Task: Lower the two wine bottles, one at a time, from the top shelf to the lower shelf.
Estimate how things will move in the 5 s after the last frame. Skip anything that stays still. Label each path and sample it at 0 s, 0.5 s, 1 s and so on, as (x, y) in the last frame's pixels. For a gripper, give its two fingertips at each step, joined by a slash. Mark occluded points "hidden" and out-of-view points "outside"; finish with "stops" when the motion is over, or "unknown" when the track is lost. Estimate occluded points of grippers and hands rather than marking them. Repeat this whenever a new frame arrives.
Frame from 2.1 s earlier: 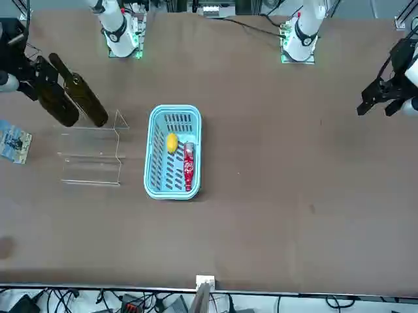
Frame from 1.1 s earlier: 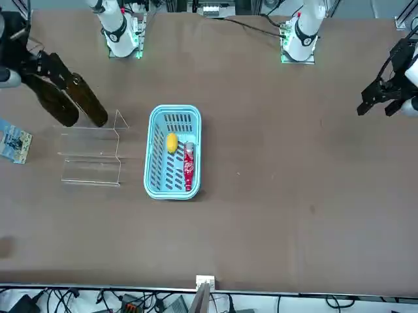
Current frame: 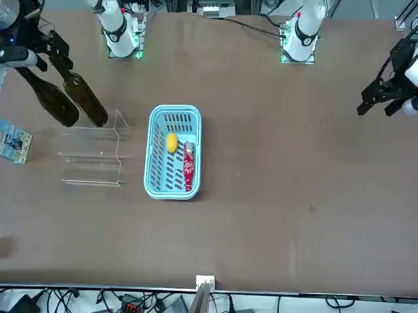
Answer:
straight-sided olive wine bottle: (82, 94) (82, 94) (82, 94) (82, 94) (82, 94) (81, 98) (79, 106) (75, 130) (74, 156) (76, 163) (79, 162)
left gripper: (72, 68)/(45, 70) (73, 67)/(50, 70) (74, 68)/(52, 70) (73, 68)/(56, 70) (71, 68)/(59, 70) (70, 72)/(60, 74) (68, 79)/(58, 81) (63, 103)/(54, 107) (63, 132)/(54, 136) (66, 140)/(57, 144) (70, 141)/(61, 146)

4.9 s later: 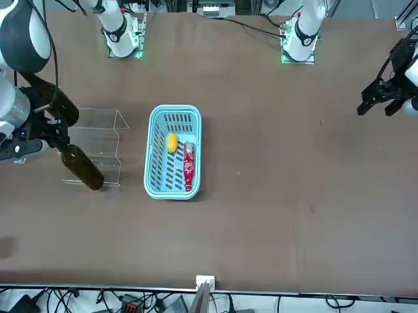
straight-sided olive wine bottle: (78, 163) (82, 160) (84, 155) stops
left gripper: (69, 142)/(59, 146) (73, 141)/(64, 145) (74, 138)/(65, 143) (74, 138)/(65, 143) (75, 138)/(65, 143) (77, 136)/(54, 140) (58, 121)/(33, 127) (39, 102)/(15, 109) (19, 79)/(0, 85) (22, 70)/(1, 75) (29, 68)/(4, 74)

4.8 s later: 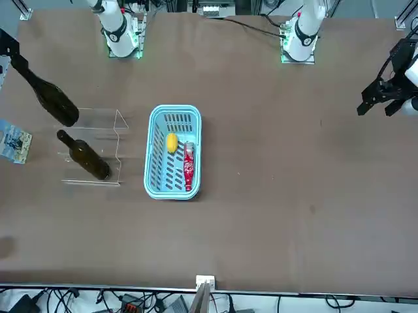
wide dark tapered wine bottle: (51, 97) (51, 97) (51, 97) (51, 97) (51, 97) (51, 97) (51, 97) (51, 97) (51, 98) (49, 100) (42, 113)
left gripper: (27, 68)/(1, 72) (32, 68)/(7, 75) (35, 70)/(12, 76) (36, 70)/(14, 76) (37, 70)/(16, 75) (37, 70)/(18, 75) (36, 70)/(19, 74) (35, 70)/(22, 74) (34, 71)/(24, 75) (32, 72)/(22, 77) (26, 82)/(16, 87)

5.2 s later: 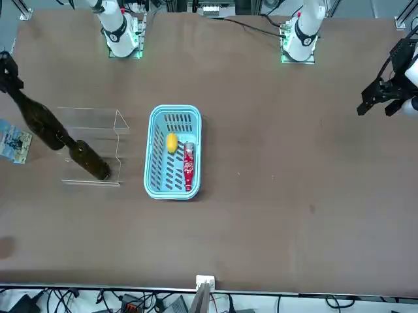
wide dark tapered wine bottle: (39, 119) (42, 136) (42, 149) (45, 156) (47, 162) (50, 162) (53, 161) (55, 160) stops
left gripper: (23, 87)/(12, 92) (29, 110)/(18, 115) (27, 122)/(18, 128) (29, 132)/(20, 139) (30, 140)/(22, 147) (33, 142)/(26, 149) (36, 142)/(29, 149) (38, 140)/(30, 147) (39, 139)/(29, 147) (40, 137)/(23, 147) (36, 134)/(14, 146)

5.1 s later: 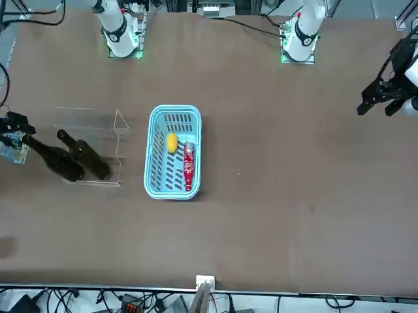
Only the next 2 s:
left gripper: (35, 133)/(11, 145) (30, 109)/(4, 116) (35, 84)/(6, 88) (56, 77)/(26, 80) (62, 74)/(33, 77)

